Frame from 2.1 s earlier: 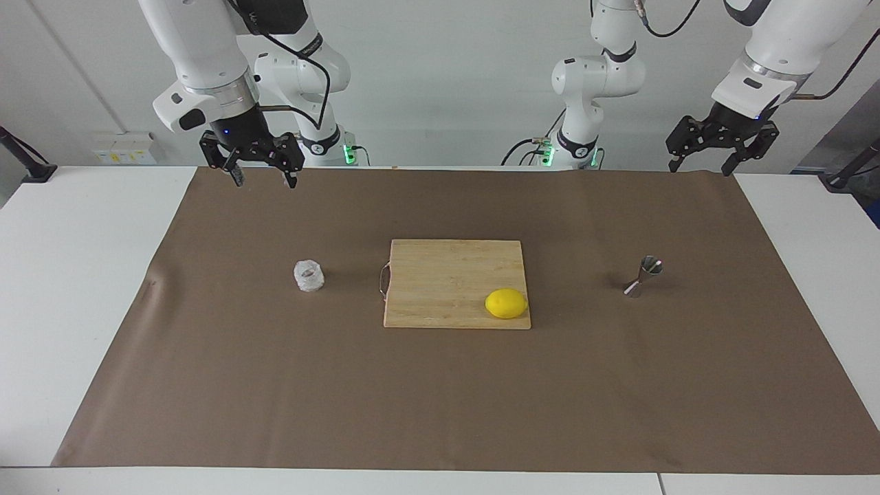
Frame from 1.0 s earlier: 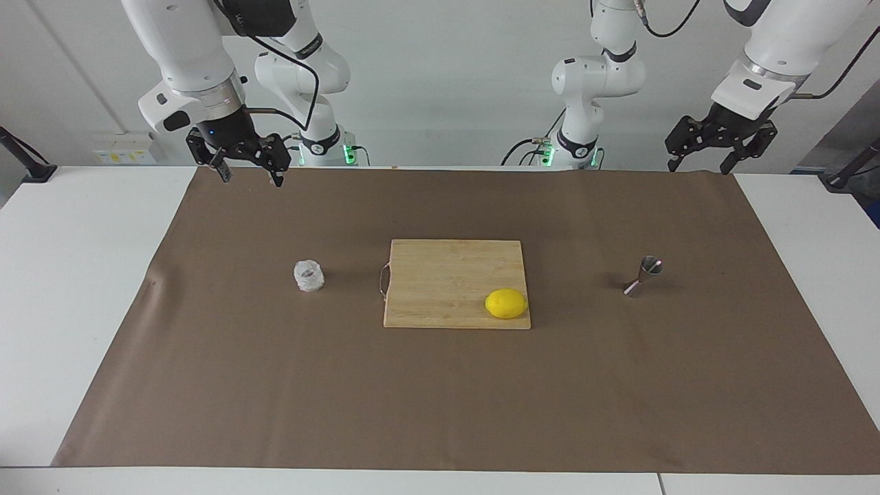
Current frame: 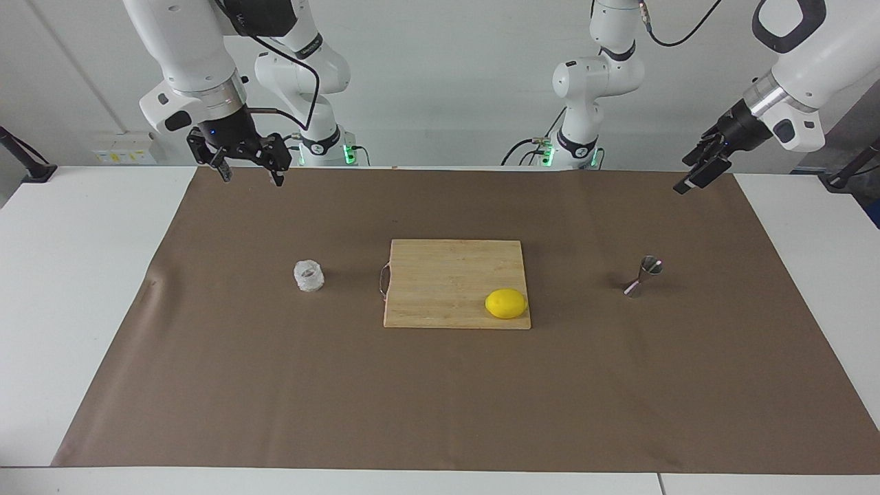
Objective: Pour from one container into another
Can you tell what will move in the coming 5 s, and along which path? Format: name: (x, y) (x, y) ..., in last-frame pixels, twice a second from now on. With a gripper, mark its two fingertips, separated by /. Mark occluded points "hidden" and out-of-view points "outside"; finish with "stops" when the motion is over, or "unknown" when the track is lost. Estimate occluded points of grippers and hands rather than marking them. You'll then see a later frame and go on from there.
robot's left gripper: (680, 189)/(688, 164) (695, 211)/(687, 182) (696, 219)/(686, 189) (699, 223)/(684, 192) (713, 235)/(691, 205) (710, 241)/(687, 211) (696, 241)/(677, 211) (696, 254)/(678, 221) (656, 287)/(642, 254) (653, 294)/(640, 261) (653, 298)/(638, 265)

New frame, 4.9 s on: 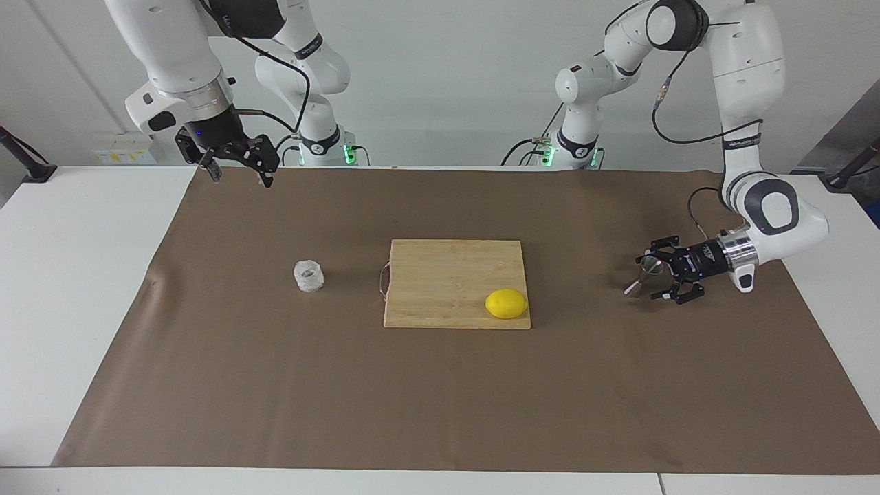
metal jigger: (642, 276) (642, 276) (642, 276) (642, 276) (644, 278) (646, 281) (635, 281) (599, 273) (541, 263) (500, 256) (476, 252)
robot's left gripper: (653, 297)/(638, 264) (653, 297)/(639, 265) (650, 291)/(640, 269) (651, 290)/(641, 270) (651, 285)/(645, 273) (652, 285)/(646, 274) (641, 287)/(634, 275) (604, 279)/(599, 266) (547, 270)/(542, 257) (495, 262)/(490, 248) (468, 258)/(463, 245)

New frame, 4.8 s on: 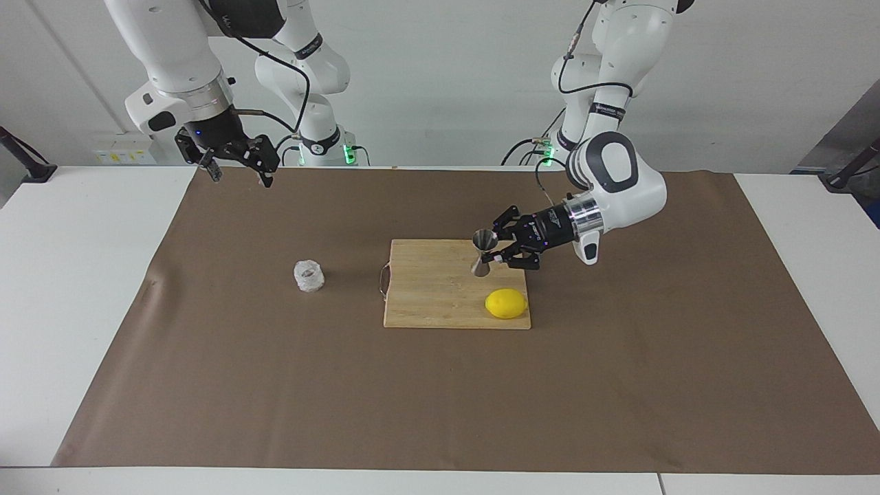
metal jigger: (483, 253) (465, 252) (454, 252) (451, 258) stops
robot's left gripper: (475, 259)/(470, 245) (462, 258)/(457, 245) (456, 259)/(450, 247) (452, 265)/(447, 253) (450, 267)/(445, 256) (451, 269)/(446, 258) (463, 278)/(447, 247) (470, 279)/(453, 250) (481, 273)/(471, 244) (523, 262)/(523, 232) (581, 259)/(589, 231)
robot's right gripper: (220, 177)/(268, 183) (220, 177)/(268, 183) (220, 177)/(268, 183) (220, 177)/(267, 183) (220, 177)/(267, 183) (220, 177)/(267, 183) (220, 177)/(267, 183) (218, 179)/(266, 183) (221, 198)/(270, 188) (243, 221)/(275, 193) (273, 249)/(283, 215)

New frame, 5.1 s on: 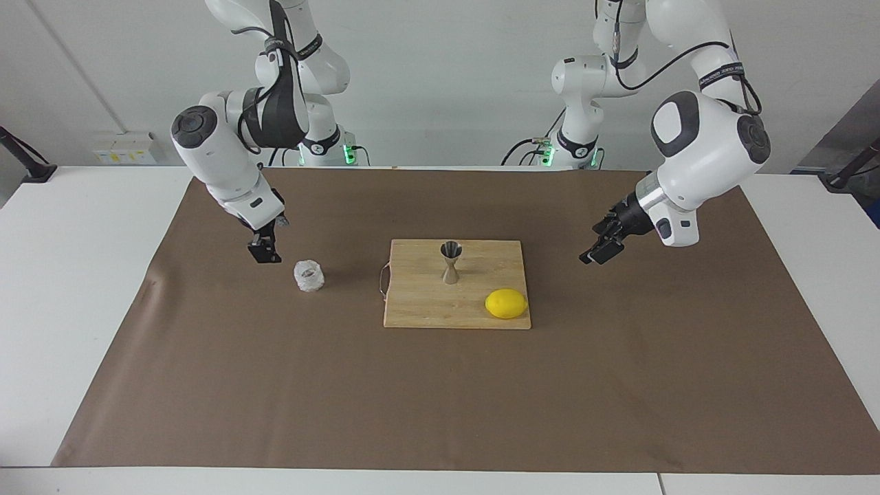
small clear glass: (309, 276) (309, 276) (309, 276) (309, 276) (309, 276) (309, 275) (310, 274) (312, 271) (323, 274) (355, 263) (392, 243)
robot's left gripper: (585, 259)/(596, 232) (621, 256)/(648, 243) (653, 225)/(695, 224) (672, 207)/(721, 209) (672, 205)/(718, 205) (666, 186)/(713, 187) (665, 189)/(712, 191) (674, 180)/(722, 182) (673, 180)/(721, 183) (672, 177)/(719, 180) (679, 175)/(727, 177)
robot's right gripper: (277, 260)/(284, 226) (286, 289)/(288, 257) (299, 291)/(297, 261) (308, 289)/(306, 260) (308, 288)/(307, 259) (311, 288)/(310, 260) (312, 286)/(311, 265) (312, 285)/(312, 269) (318, 291)/(318, 275) (357, 278)/(359, 260) (390, 260)/(391, 243)

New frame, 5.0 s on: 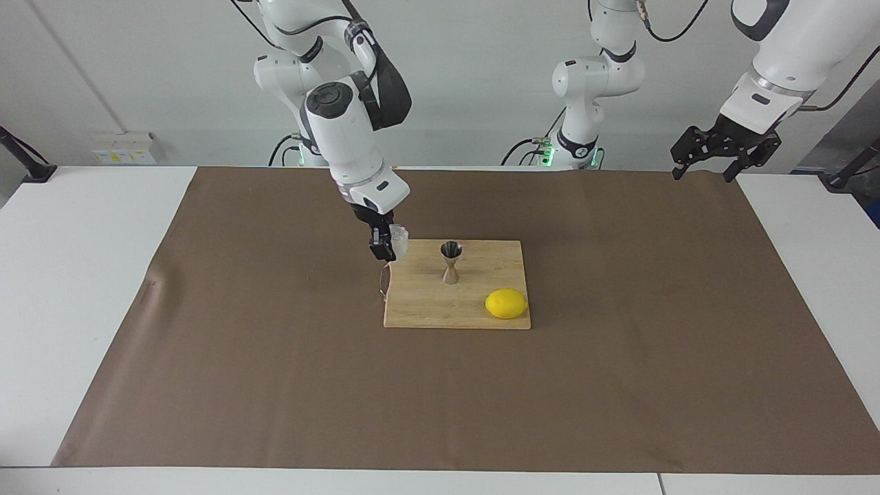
small clear glass: (395, 242) (403, 243) (413, 250) (418, 252) (422, 252) (427, 252) (433, 248) (431, 250) (430, 250) (433, 246) (434, 240)
robot's right gripper: (391, 260)/(392, 242) (394, 260)/(396, 242) (410, 266)/(410, 247) (413, 268)/(413, 250) (421, 269)/(418, 251) (425, 270)/(421, 252) (432, 265)/(427, 249) (430, 266)/(424, 251) (431, 266)/(425, 251) (431, 263)/(423, 250) (434, 256)/(424, 243)

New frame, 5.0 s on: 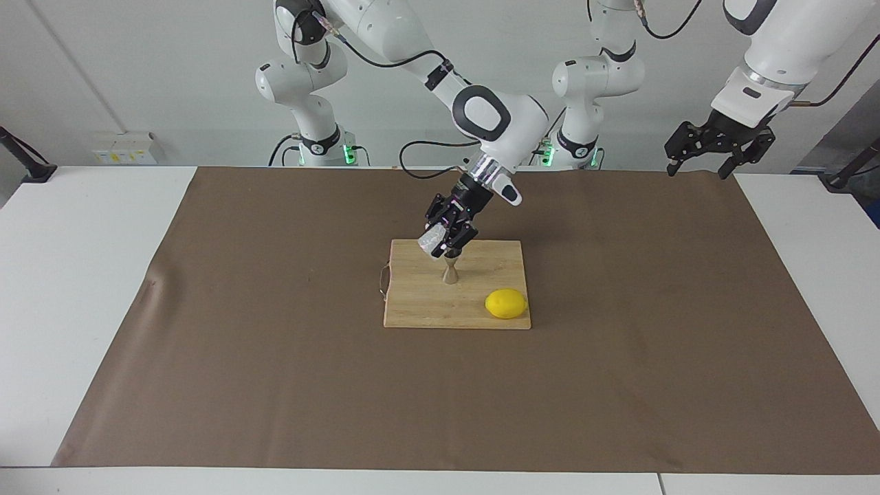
small clear glass: (435, 239) (433, 237) (432, 238) (431, 238) (430, 238) (430, 237) (432, 238) (424, 235) (426, 236) (412, 241) (385, 250)
robot's right gripper: (434, 256)/(424, 243) (432, 254)/(422, 242) (431, 255)/(420, 243) (430, 256)/(418, 245) (430, 255)/(418, 244) (430, 255)/(418, 244) (431, 255)/(419, 244) (424, 251)/(415, 241) (426, 254)/(418, 243) (400, 260)/(396, 246) (373, 270)/(373, 254)

